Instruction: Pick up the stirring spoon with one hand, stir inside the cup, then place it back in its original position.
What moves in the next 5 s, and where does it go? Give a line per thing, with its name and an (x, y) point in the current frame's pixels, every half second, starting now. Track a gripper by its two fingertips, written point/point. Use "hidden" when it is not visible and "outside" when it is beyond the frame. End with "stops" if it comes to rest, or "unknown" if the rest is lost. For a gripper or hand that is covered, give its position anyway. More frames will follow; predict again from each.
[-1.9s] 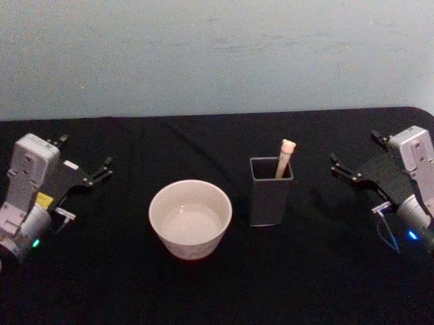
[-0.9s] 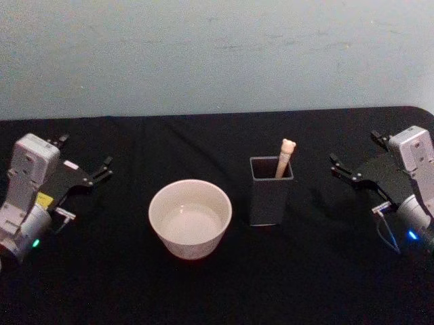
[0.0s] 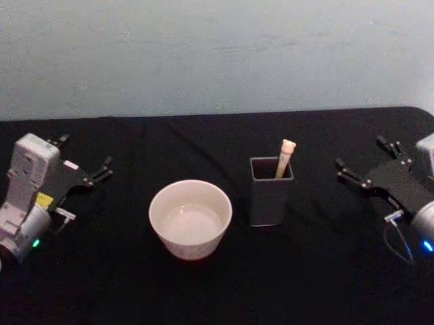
metal spoon with cream handle: (278, 177) (278, 177) (278, 177) (278, 177) (278, 177) (278, 177) (278, 177) (279, 178) (281, 175) (283, 161) (278, 131)
robot's right gripper: (340, 163)/(379, 142) (317, 174)/(352, 151) (288, 166)/(323, 143) (274, 159)/(306, 138) (271, 159)/(303, 139) (271, 159)/(303, 139) (275, 155)/(297, 141) (284, 151)/(291, 146) (284, 151)/(291, 146) (286, 140)/(293, 135) (297, 95)/(305, 90)

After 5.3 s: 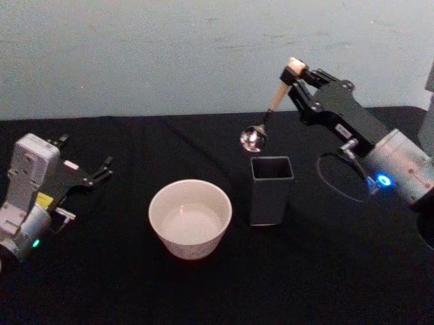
metal spoon with cream handle: (273, 106) (228, 142) (200, 188) (193, 186) (186, 183) (192, 180) (203, 189) (191, 202) (181, 194) (194, 180) (203, 193)
robot's right gripper: (288, 72)/(296, 68) (228, 113)/(236, 107) (198, 161)/(205, 153) (182, 182)/(187, 173) (172, 168)/(179, 161) (191, 148)/(198, 142) (204, 161)/(211, 154) (189, 179)/(195, 171) (171, 168)/(178, 160) (192, 147)/(199, 141) (207, 165)/(214, 158)

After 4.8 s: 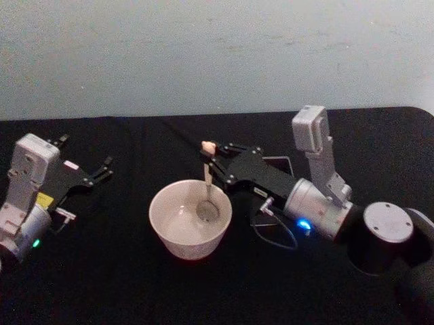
metal spoon with cream handle: (208, 182) (196, 209) (179, 201) (193, 184) (203, 199) (181, 210) (187, 197) (202, 181) (219, 162) (247, 132) (277, 121)
robot's right gripper: (205, 153)/(212, 147) (194, 181)/(200, 173) (169, 177)/(176, 170) (186, 153)/(193, 146) (203, 167)/(209, 160) (170, 187)/(176, 179) (172, 163)/(179, 156) (200, 151)/(207, 146) (220, 128)/(227, 124) (255, 92)/(262, 89) (292, 81)/(301, 78)

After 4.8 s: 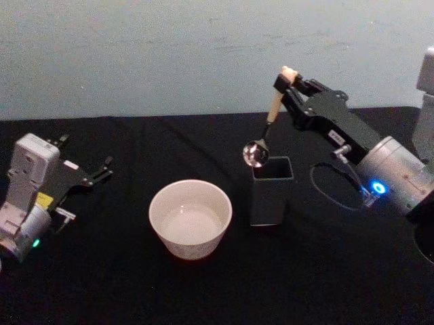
metal spoon with cream handle: (271, 118) (285, 125) (279, 144) (277, 159) (278, 164) (278, 168) (278, 168) (278, 173) (279, 176) stops
robot's right gripper: (282, 81)/(291, 78) (294, 90)/(302, 87) (285, 110)/(293, 107) (281, 128)/(289, 124) (281, 136)/(288, 132) (281, 139)/(289, 136) (282, 138)/(289, 135) (277, 139)/(292, 133) (269, 142)/(300, 130) (268, 143)/(302, 129) (295, 102)/(337, 89)

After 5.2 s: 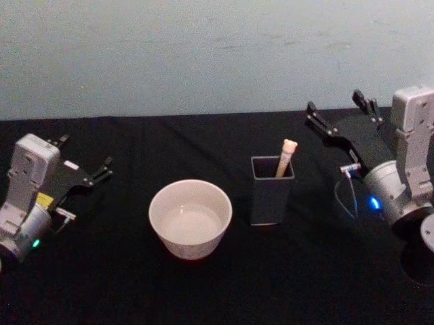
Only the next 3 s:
robot's right gripper: (312, 107)/(356, 96) (317, 154)/(358, 145) stops

